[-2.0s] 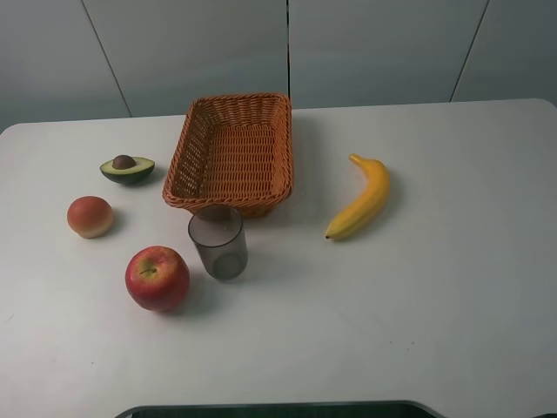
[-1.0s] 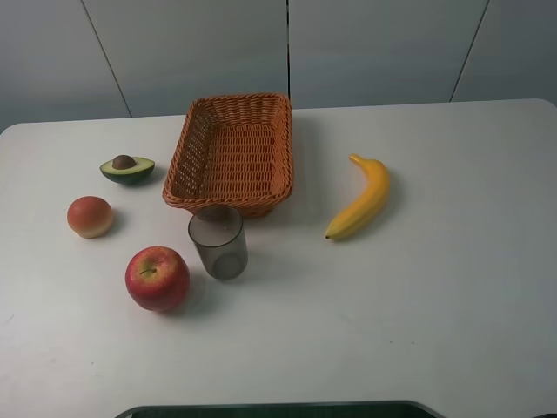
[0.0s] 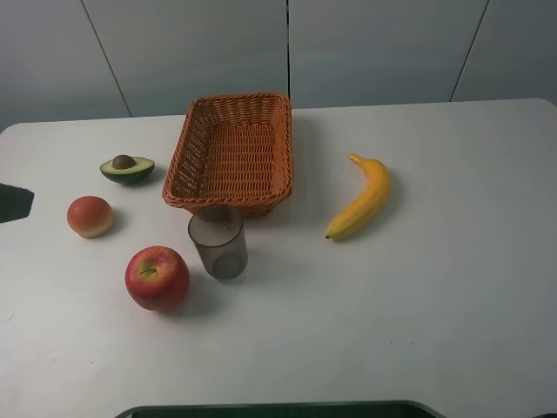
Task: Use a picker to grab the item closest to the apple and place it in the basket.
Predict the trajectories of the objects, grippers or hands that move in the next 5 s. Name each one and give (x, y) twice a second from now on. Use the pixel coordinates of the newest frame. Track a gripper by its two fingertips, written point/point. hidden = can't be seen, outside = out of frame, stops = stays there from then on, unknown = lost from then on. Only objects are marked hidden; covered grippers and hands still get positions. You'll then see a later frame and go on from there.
translucent gray cup: (218, 242) (218, 242) (218, 242) (218, 242) hidden hidden hidden hidden (222, 241) (222, 213) (211, 170)
black robot gripper: (32, 202)/(0, 179) (118, 216)/(82, 185) (191, 237)/(159, 199) (227, 279)/(219, 238) (240, 290)/(231, 245) (248, 293)/(231, 244) (255, 295)/(231, 244) (258, 294)/(230, 244) (260, 292)/(230, 244) (263, 256)/(228, 213) (249, 204)/(217, 170)

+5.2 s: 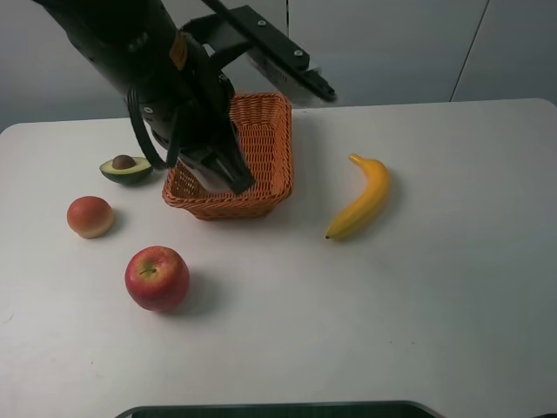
translucent gray cup: (207, 156) (216, 143) (228, 139) (239, 150) stops
black robot gripper: (245, 187)/(213, 157) (255, 160)/(219, 141) (264, 145)/(225, 133) (264, 151)/(231, 133) (248, 138)/(217, 113) (204, 117)/(166, 90) (119, 119)/(75, 94) (25, 121)/(0, 98) outside outside outside

